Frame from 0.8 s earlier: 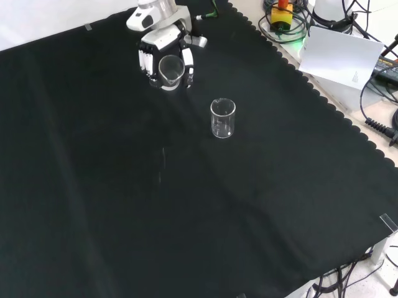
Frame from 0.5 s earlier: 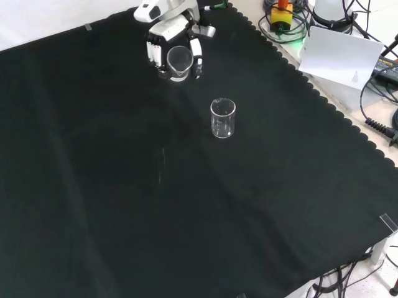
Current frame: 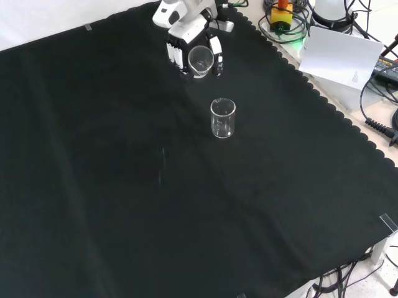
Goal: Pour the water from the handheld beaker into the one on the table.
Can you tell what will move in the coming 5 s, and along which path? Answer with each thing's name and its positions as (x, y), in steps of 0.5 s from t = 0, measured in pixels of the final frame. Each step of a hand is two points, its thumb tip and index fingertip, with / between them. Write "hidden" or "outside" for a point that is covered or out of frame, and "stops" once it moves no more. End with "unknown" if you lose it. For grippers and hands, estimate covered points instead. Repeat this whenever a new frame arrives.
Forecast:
clear glass beaker: (200, 61) (206, 67) (212, 72) (217, 76) (219, 78) (220, 80) stops
five-fingered robot hand: (218, 73)/(189, 75) (224, 75)/(194, 80) (230, 77)/(200, 86) (235, 80)/(204, 90) (237, 81)/(207, 92) (239, 82)/(209, 94) stops

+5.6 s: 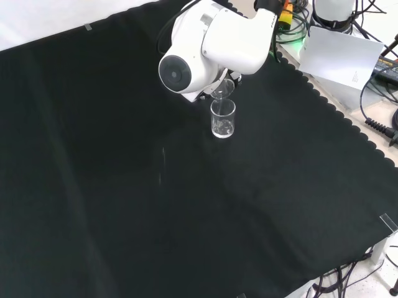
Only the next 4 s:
clear glass beaker: (220, 81) (221, 82) (222, 83) (222, 84) (221, 83) (219, 83) (215, 81) (207, 78) (202, 77)
five-fingered robot hand: (239, 83)/(209, 97) (240, 84)/(210, 98) (241, 85)/(211, 99) (242, 86)/(212, 100) (240, 86)/(210, 99) (238, 86)/(208, 98) (234, 85)/(203, 96) (226, 84)/(195, 93) (221, 84)/(189, 92)

